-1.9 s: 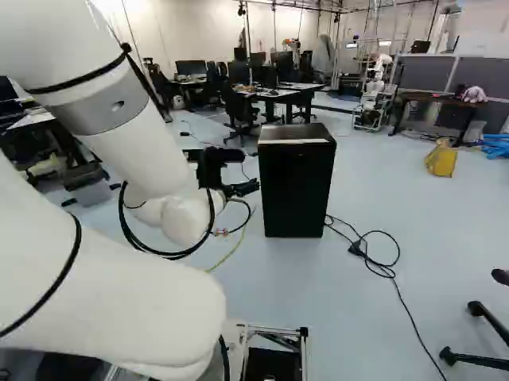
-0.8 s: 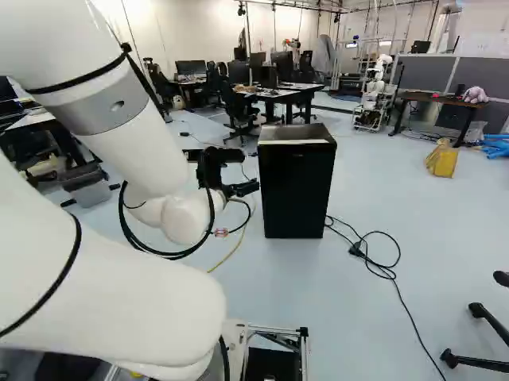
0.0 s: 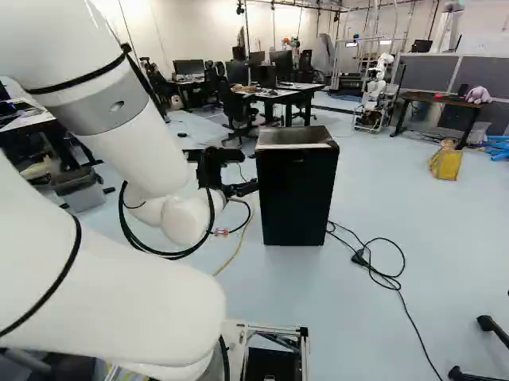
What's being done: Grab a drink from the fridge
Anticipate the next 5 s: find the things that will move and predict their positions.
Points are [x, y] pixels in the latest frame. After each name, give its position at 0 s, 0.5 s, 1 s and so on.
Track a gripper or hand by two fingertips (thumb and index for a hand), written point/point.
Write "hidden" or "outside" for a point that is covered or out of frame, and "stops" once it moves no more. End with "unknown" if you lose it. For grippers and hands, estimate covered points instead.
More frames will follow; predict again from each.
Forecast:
black mini fridge door: [296, 194] [296, 199] [297, 203] [297, 207] stops
black gripper with orange fingertips: [258, 182]/[213, 175] [258, 182]/[213, 175] [258, 182]/[213, 175] [258, 182]/[213, 175] [258, 182]/[213, 175] [257, 180]/[213, 173] [256, 178]/[213, 170] [254, 175]/[212, 167] [250, 173]/[211, 164] [246, 172]/[210, 163] [242, 171]/[209, 162]

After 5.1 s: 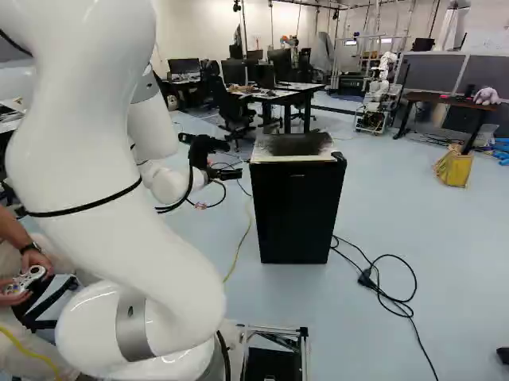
black gripper with orange fingertips: [241, 171]/[209, 162] [245, 176]/[215, 166] [249, 180]/[221, 169] [253, 183]/[227, 172] [257, 185]/[233, 174] [260, 184]/[237, 173] [261, 183]/[239, 171] [261, 181]/[240, 169] [263, 180]/[242, 166] [266, 179]/[247, 164] [269, 179]/[251, 164]

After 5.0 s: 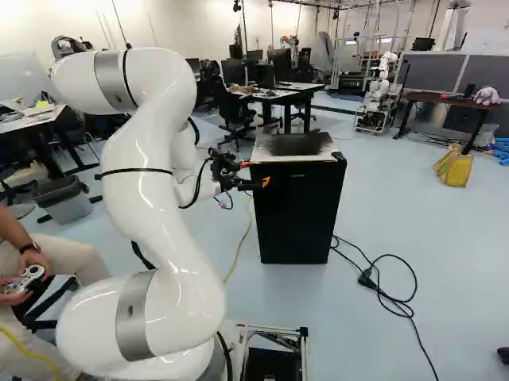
black mini fridge door: [297, 210] [297, 210] [297, 212] [297, 215] [297, 217] [297, 218] [298, 219] [299, 222] stops
black gripper with orange fingertips: [269, 179]/[251, 164] [271, 179]/[252, 164] [273, 181]/[254, 165] [273, 184]/[254, 169] [273, 188]/[253, 173] [273, 192]/[251, 177] [275, 197]/[252, 182] [278, 204]/[255, 188] [281, 211]/[258, 194] [279, 212]/[257, 195] [276, 211]/[255, 195]

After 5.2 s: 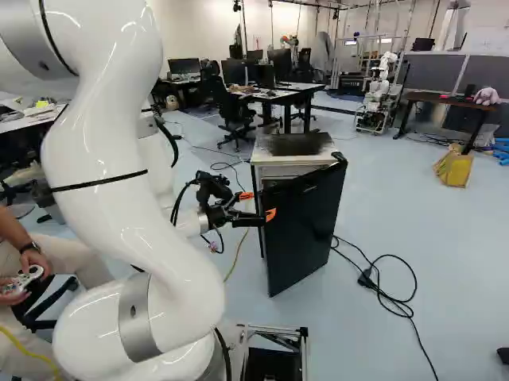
black mini fridge door: [301, 225] [301, 225] [301, 225] [305, 228] [311, 232] [317, 236] [328, 241] [341, 243] [355, 244] [360, 244] [366, 244]
black gripper with orange fingertips: [275, 211]/[254, 194] [280, 210]/[260, 190] [285, 210]/[266, 187] [296, 218]/[281, 192] [308, 229]/[298, 200] [321, 240]/[315, 207] [333, 249]/[332, 213] [349, 251]/[352, 214] [365, 253]/[373, 215] [373, 254]/[379, 215] [382, 254]/[385, 214]

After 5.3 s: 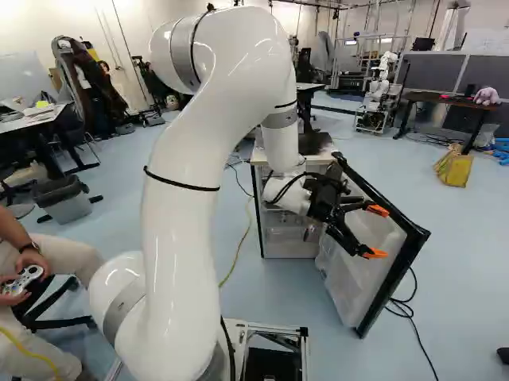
black gripper with orange fingertips: [387, 255]/[388, 214] [380, 241]/[366, 204] [364, 228]/[342, 197] [345, 215]/[317, 190] [318, 202]/[285, 183] [296, 198]/[258, 186] [287, 203]/[246, 193] [286, 206]/[245, 197] [287, 208]/[246, 199] [290, 207]/[249, 200] [295, 206]/[254, 201]

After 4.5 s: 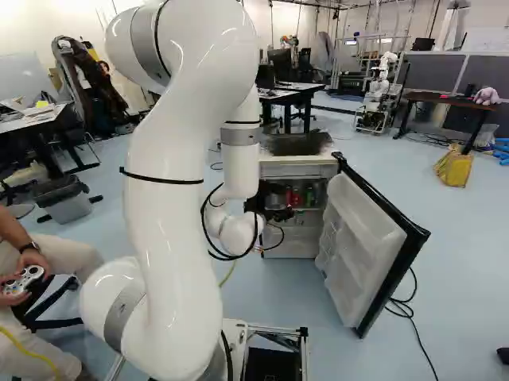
black gripper with orange fingertips: [290, 207]/[249, 200] [295, 206]/[254, 201] [299, 206]/[260, 203] [301, 206]/[265, 204] [303, 206]/[268, 205] [304, 206]/[271, 204] [304, 203]/[272, 202] [303, 201]/[273, 199] [304, 199]/[274, 198] stops
hand on the right: [18, 273]/[42, 279] [18, 273]/[42, 279] [19, 273]/[42, 279] [21, 273]/[42, 279] [23, 273]/[43, 280] [27, 274]/[46, 280] [31, 274]/[50, 279] stops

